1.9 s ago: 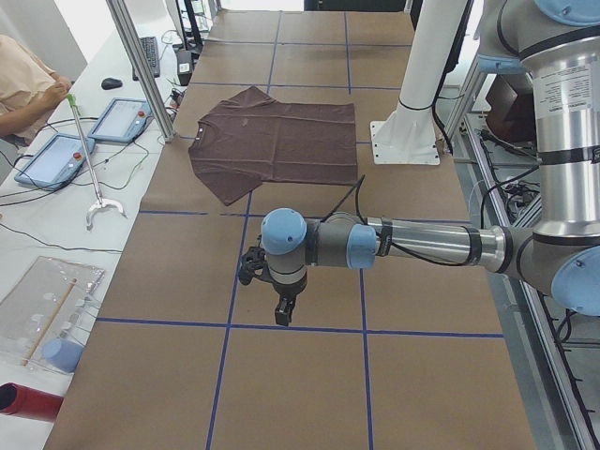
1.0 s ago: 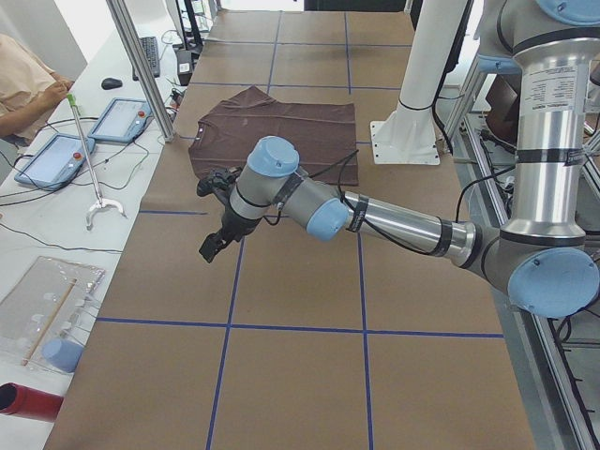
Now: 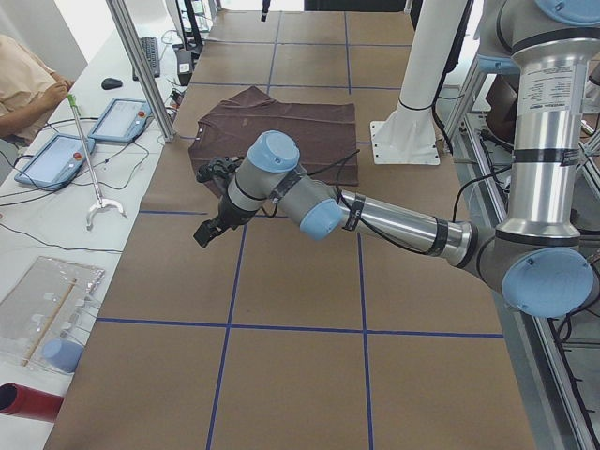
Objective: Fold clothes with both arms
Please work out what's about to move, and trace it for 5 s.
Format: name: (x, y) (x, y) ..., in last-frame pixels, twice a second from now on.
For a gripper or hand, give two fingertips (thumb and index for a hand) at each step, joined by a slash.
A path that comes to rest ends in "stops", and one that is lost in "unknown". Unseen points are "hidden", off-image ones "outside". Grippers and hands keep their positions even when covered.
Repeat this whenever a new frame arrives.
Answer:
robot's right gripper: (266, 19)/(266, 13) (250, 56)/(253, 50) (251, 76)/(254, 70) (253, 85)/(255, 79) (253, 88)/(255, 83) (253, 90)/(255, 85) (252, 90)/(253, 88) (248, 89)/(248, 89) (247, 98)/(247, 98) (248, 105)/(248, 105) (241, 110)/(243, 106)

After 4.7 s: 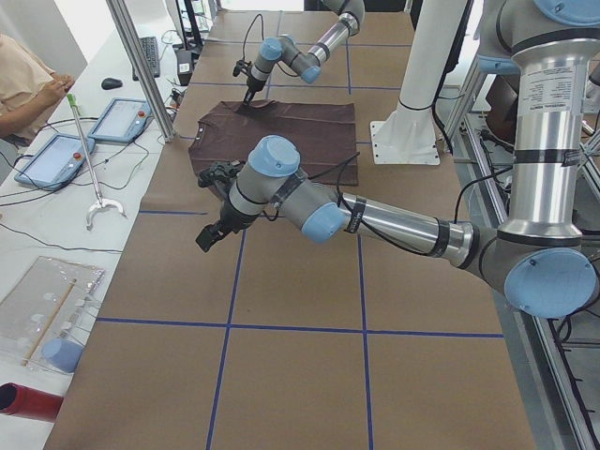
robot's left gripper: (204, 247)/(232, 231) (204, 246)/(232, 230) (213, 227)/(238, 211) (228, 198)/(241, 178) (224, 191)/(228, 178) (218, 200)/(222, 188) (222, 205)/(225, 194) (228, 206)/(231, 196) (229, 202)/(231, 197) (229, 187)/(229, 187) (231, 165)/(231, 164)
robot's right gripper: (246, 107)/(246, 106) (238, 109)/(242, 102) (239, 77)/(243, 67) (259, 32)/(258, 24) (273, 17)/(270, 10) stops

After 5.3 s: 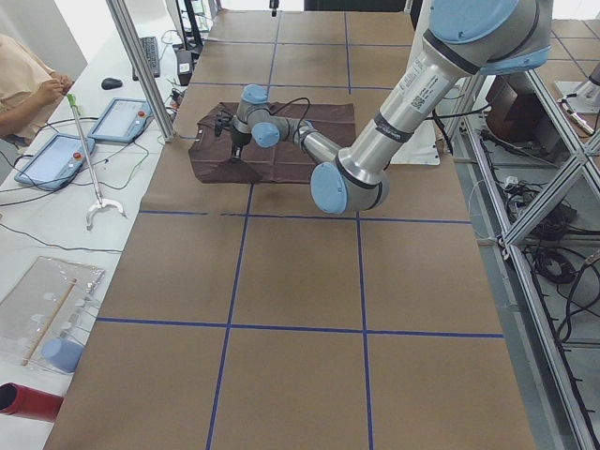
robot's left gripper: (234, 163)/(234, 162) (235, 162)/(237, 155) (245, 153)/(250, 137) (274, 151)/(279, 133) (315, 162)/(317, 143) (344, 176)/(342, 164) (353, 186)/(350, 174) (356, 187)/(354, 176) stops
robot's right gripper: (274, 17)/(271, 10) (274, 17)/(271, 10) (277, 30)/(276, 23) (291, 59)/(294, 52) (326, 78)/(329, 72) (337, 85)/(340, 78) stops

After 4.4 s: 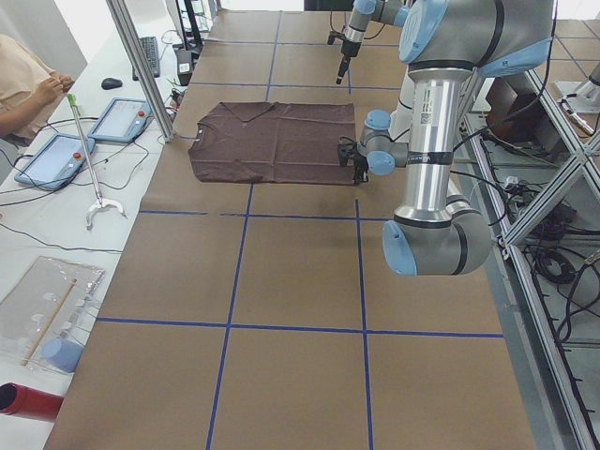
robot's left gripper: (356, 185)/(355, 180) (356, 184)/(356, 180) (357, 186)/(356, 181) (357, 187)/(356, 181) (357, 187)/(356, 182) (357, 185)/(356, 183) (357, 180)/(357, 180) (357, 175)/(357, 175) stops
robot's right gripper: (338, 84)/(340, 78) (338, 84)/(341, 78) (338, 84)/(340, 78) (338, 84)/(340, 78) (338, 84)/(340, 78) (338, 84)/(341, 77) (340, 86)/(343, 80) (343, 100)/(346, 94) (345, 107)/(348, 101) stops

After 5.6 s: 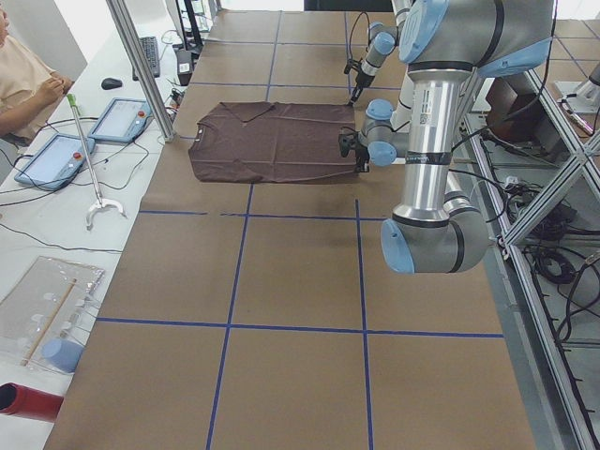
brown T-shirt: (273, 143) (282, 139) (292, 135) (292, 136) (288, 139) (278, 141) (275, 143) stops
robot's left gripper: (357, 172)/(357, 172) (357, 171)/(357, 171) (367, 145)/(367, 145) (374, 127)/(374, 126) (337, 126)/(337, 126) (299, 130)/(299, 130) (268, 144)/(268, 144) (251, 160)/(251, 160) (242, 174)/(242, 174) (243, 177)/(243, 177) (245, 176)/(248, 167)
robot's right gripper: (350, 106)/(350, 104) (349, 103)/(349, 103) (357, 80)/(357, 80) (363, 60)/(363, 60) (343, 60)/(343, 60) (315, 62)/(316, 62) (293, 69)/(293, 69) (274, 87)/(275, 87) (268, 97)/(268, 97) (267, 98)/(268, 97) (264, 97)/(268, 92)

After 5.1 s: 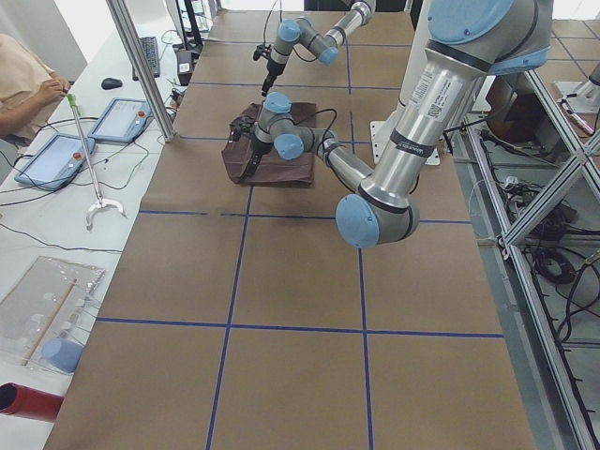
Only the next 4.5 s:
brown T-shirt: (272, 145) (272, 145) (272, 145) (272, 145) (272, 145) (272, 145) (270, 147) (263, 156) (251, 163) (241, 170)
hand on the left: (61, 83)/(67, 92) (64, 86)/(70, 90) (66, 87)/(73, 88) outside outside outside (45, 70)/(50, 77) (60, 85)/(66, 92) (61, 82)/(69, 89) (62, 80)/(71, 85)
robot's left gripper: (249, 176)/(254, 162) (289, 179)/(292, 162) (308, 180)/(308, 169) (309, 185)/(309, 174) (309, 187)/(309, 178) (310, 184)/(310, 181) (306, 181)/(306, 181) (271, 199)/(271, 199) (215, 212)/(215, 211) (193, 212)/(194, 211)

